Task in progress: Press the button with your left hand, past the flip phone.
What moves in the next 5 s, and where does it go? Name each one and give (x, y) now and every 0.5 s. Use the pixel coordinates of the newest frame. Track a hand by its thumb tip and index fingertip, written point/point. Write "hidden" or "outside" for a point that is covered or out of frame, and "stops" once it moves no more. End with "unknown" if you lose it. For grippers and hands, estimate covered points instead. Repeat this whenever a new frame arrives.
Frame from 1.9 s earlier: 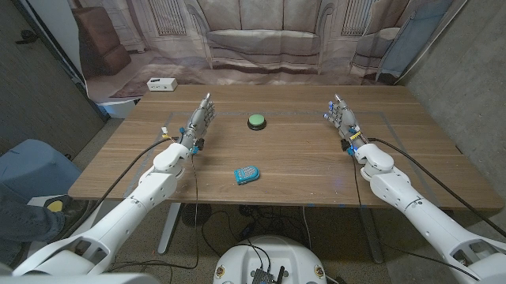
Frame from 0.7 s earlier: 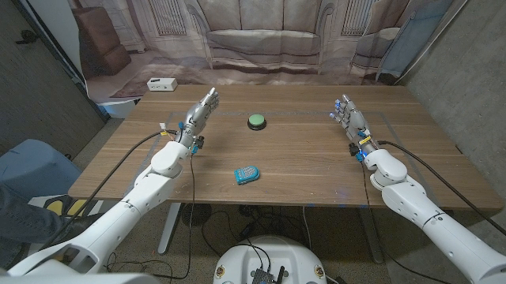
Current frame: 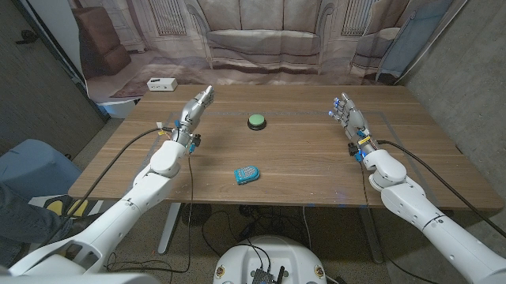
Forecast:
left robot hand: (210, 86)/(212, 90) (218, 86)/(215, 87) (227, 88)/(220, 85) (235, 94)/(225, 87) (242, 99)/(229, 89) (247, 102)/(233, 91) (251, 104)/(238, 93) (254, 107)/(243, 96) (256, 109)/(247, 98) (258, 111)/(251, 101) (262, 113)/(254, 104)
right robot hand: (343, 94)/(336, 99) (346, 95)/(339, 101) (347, 96)/(340, 102) (346, 97)/(340, 103) (346, 98)/(339, 104) (347, 99)/(340, 105) (348, 100)/(340, 105) stops

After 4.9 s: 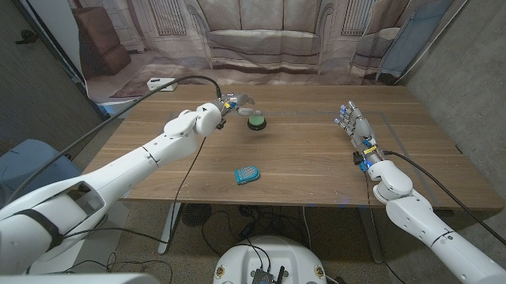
left robot hand: (261, 113)/(254, 103) (264, 116)/(255, 108) (265, 119)/(256, 111) (265, 122)/(257, 115) (266, 125)/(258, 118) (266, 125)/(258, 119) (267, 125)/(259, 119) (268, 125)/(260, 119) (267, 125)/(260, 118) (266, 122)/(259, 115) (266, 120)/(257, 112)

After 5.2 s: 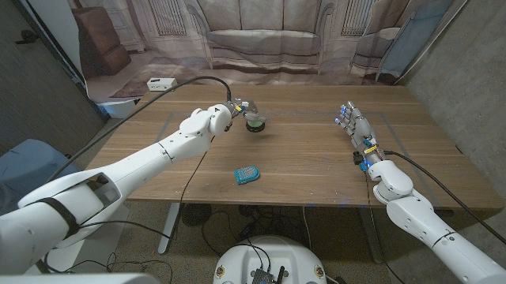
left robot hand: (266, 119)/(257, 111) (264, 114)/(255, 106) (261, 110)/(252, 104) (257, 107)/(249, 102) (253, 102)/(245, 101) (246, 98)/(239, 99) (239, 94)/(234, 97) (230, 89)/(232, 94) (222, 87)/(230, 93) (218, 89)/(227, 94) (216, 91)/(224, 96)

